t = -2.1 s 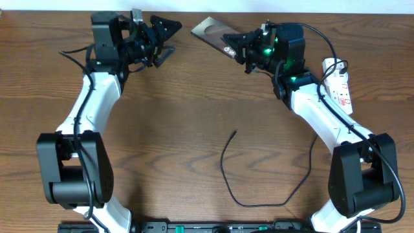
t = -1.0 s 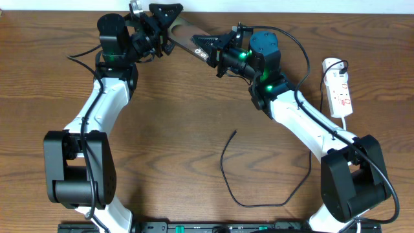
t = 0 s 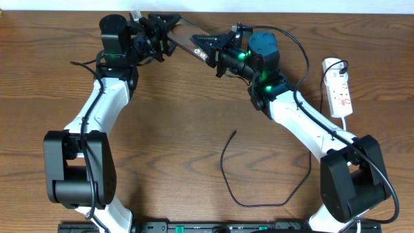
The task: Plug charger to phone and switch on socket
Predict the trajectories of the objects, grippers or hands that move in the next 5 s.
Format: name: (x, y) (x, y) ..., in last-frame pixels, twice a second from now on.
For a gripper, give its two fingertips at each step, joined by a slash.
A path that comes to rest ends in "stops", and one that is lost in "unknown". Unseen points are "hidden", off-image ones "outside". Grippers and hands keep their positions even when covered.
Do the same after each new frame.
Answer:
Galaxy smartphone: (192, 39) (191, 39) (191, 39) (191, 39) (191, 39) (192, 39) (174, 37) (129, 32) (125, 39) (127, 41) (127, 43)
robot's left gripper: (180, 31)/(179, 17) (180, 21)/(178, 8) (179, 17)/(179, 14) (179, 16)/(179, 15) (179, 16)/(179, 15) (179, 16)/(179, 15) (170, 14)/(170, 13) (107, 13)/(107, 12) (108, 18)/(108, 17) (111, 18)/(110, 17) (112, 19)/(112, 18)
robot's right gripper: (194, 39)/(194, 40) (193, 40)/(193, 40) (193, 39)/(193, 39) (193, 39)/(193, 39) (193, 39)/(193, 39) (192, 31)/(192, 48) (191, 25)/(191, 54) (191, 29)/(194, 56) (214, 65)/(227, 90) (230, 92)/(249, 116) (224, 119)/(248, 139)

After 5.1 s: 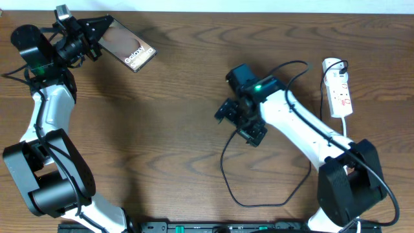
robot's right gripper: (221, 122)/(246, 141) (216, 132)/(239, 148) (221, 132)/(239, 144) (223, 132)/(241, 143) (224, 135)/(240, 145) (227, 137)/(237, 143) (227, 137)/(232, 141) (226, 135)/(232, 139) (228, 135)/(233, 138) (229, 136)/(234, 139) (231, 137)/(233, 139)

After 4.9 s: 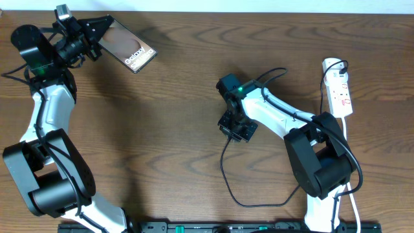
Galaxy smartphone: (127, 43) (127, 43) (127, 44) (128, 46) (135, 60) (139, 67) (142, 68) stops
black charger cable: (285, 151) (282, 149) (276, 141) (263, 130) (258, 132) (255, 131) (254, 128) stops
robot's left gripper: (113, 20)/(112, 19) (113, 20)/(112, 19) (113, 20)/(112, 19) (113, 20)/(113, 19) (127, 31)/(127, 31) (143, 38)/(143, 37) stops
robot's right gripper: (231, 137)/(233, 139) (232, 138)/(232, 138) (223, 127)/(223, 127) (185, 98)/(185, 98) (166, 118)/(166, 118) (164, 118)/(164, 118) (163, 109)/(163, 109) stops

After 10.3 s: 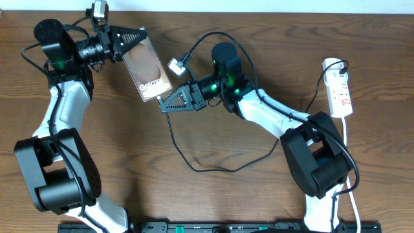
Galaxy smartphone: (146, 65) (146, 65) (146, 65) (146, 65) (146, 64) (146, 64) (146, 63) (146, 63) (147, 65) (142, 70) (133, 76)
robot's left gripper: (146, 35)/(146, 35) (146, 35)/(146, 35) (147, 35)/(146, 35) (147, 35)/(146, 35) (146, 35)/(146, 34) (146, 35)/(146, 34) (146, 34)/(146, 33) (146, 34)/(146, 34) (150, 37)/(150, 37) (145, 37)/(145, 37) (114, 38)/(114, 37)
robot's right gripper: (162, 107)/(162, 107) (162, 107)/(162, 107) (163, 106)/(163, 106) (163, 106)/(163, 106) (163, 105)/(163, 105) (163, 104)/(163, 104) (163, 103)/(163, 103) (163, 101)/(163, 101) (162, 98)/(164, 93) (165, 94)/(167, 90) (188, 74)/(191, 78)

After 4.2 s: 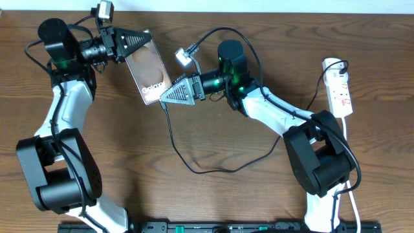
Galaxy smartphone: (148, 67) (139, 73) (129, 78) (130, 90) (133, 105) (133, 111) (135, 112) (136, 114) (136, 116) stops
black charger cable: (254, 127) (251, 125) (248, 123) (252, 129) (257, 137) (259, 140) (260, 141) (261, 142) stops
robot's left gripper: (150, 38)/(150, 37) (129, 35)/(129, 35) (118, 49)/(117, 49) (117, 85)/(118, 84) (129, 93)/(129, 93) (125, 98)/(125, 97) (127, 99)/(127, 98) (127, 101)/(127, 100) (127, 103)/(128, 102) (128, 107)/(129, 106) (128, 107)/(129, 106)
robot's right gripper: (162, 97)/(164, 93) (175, 84)/(177, 81) (191, 73)/(196, 79) stops

